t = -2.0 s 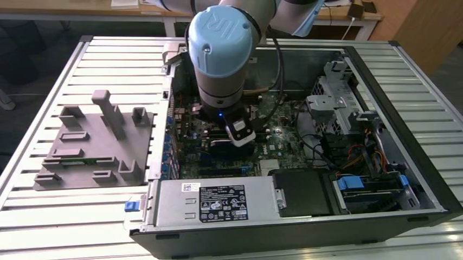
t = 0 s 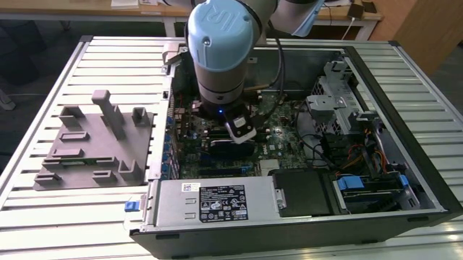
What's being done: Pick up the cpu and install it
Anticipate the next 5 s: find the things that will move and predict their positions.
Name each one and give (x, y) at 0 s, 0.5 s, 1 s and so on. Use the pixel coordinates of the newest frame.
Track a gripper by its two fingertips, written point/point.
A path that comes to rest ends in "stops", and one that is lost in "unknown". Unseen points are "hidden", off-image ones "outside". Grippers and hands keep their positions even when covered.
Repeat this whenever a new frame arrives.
gripper: (222, 126)/(222, 126) (223, 124)/(222, 124) (223, 121)/(222, 121) (223, 120)/(223, 120) (223, 121)/(223, 121) (225, 120)/(224, 120) (229, 120)/(229, 120) (232, 118)/(232, 118) (235, 117)/(235, 117) (238, 117)/(238, 117) (242, 116)/(241, 116)

